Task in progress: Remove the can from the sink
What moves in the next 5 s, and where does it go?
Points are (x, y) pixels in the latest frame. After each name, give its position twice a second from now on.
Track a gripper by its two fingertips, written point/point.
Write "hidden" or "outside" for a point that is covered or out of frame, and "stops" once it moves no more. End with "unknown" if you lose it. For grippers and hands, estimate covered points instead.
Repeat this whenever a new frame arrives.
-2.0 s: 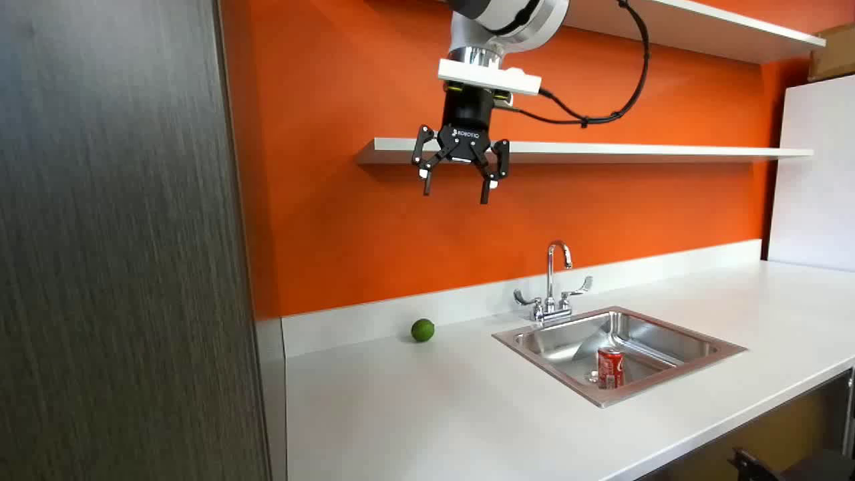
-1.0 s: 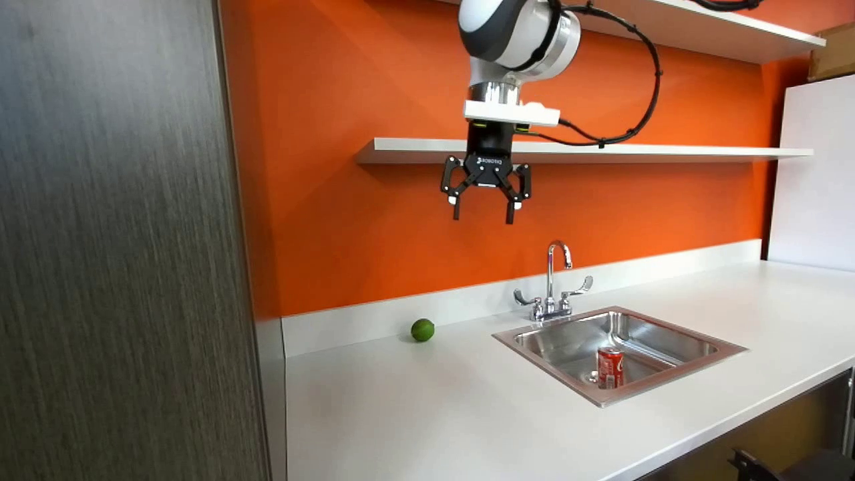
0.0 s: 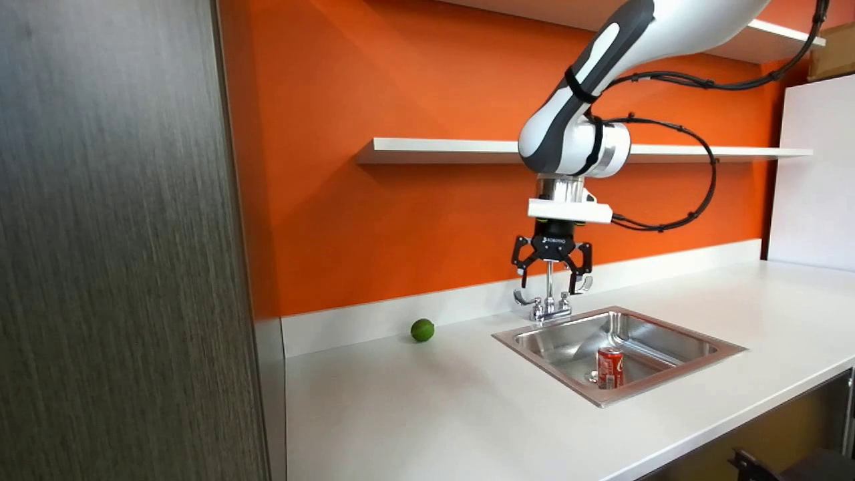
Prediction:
gripper: (569, 293)/(526, 288) (601, 314)/(556, 308) (624, 324)/(578, 317) (624, 324)/(578, 317) (630, 321)/(585, 316) (635, 330)/(594, 327) (630, 341)/(591, 341) (633, 350)/(594, 350) stops

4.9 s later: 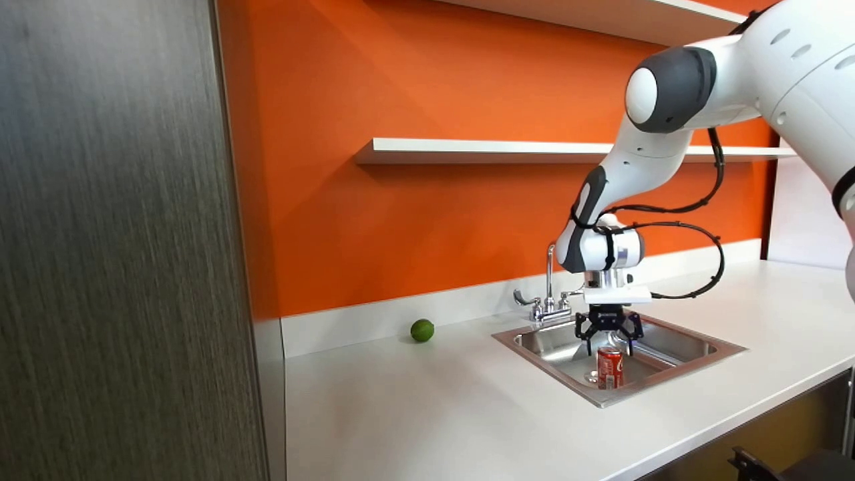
red soda can: (609, 370) (609, 370) (609, 369) (608, 361) (609, 346) (612, 336) (598, 331) (572, 340) (544, 352) (522, 363) (521, 371)
gripper: (629, 355)/(592, 356) (629, 356)/(592, 357) (623, 361)/(598, 361) (621, 356)/(597, 356) (624, 337)/(598, 337) (626, 328)/(600, 329) (615, 318)/(588, 322) (570, 317)/(545, 323) (546, 330)/(521, 338) (535, 347)/(511, 356) (536, 353)/(509, 362)

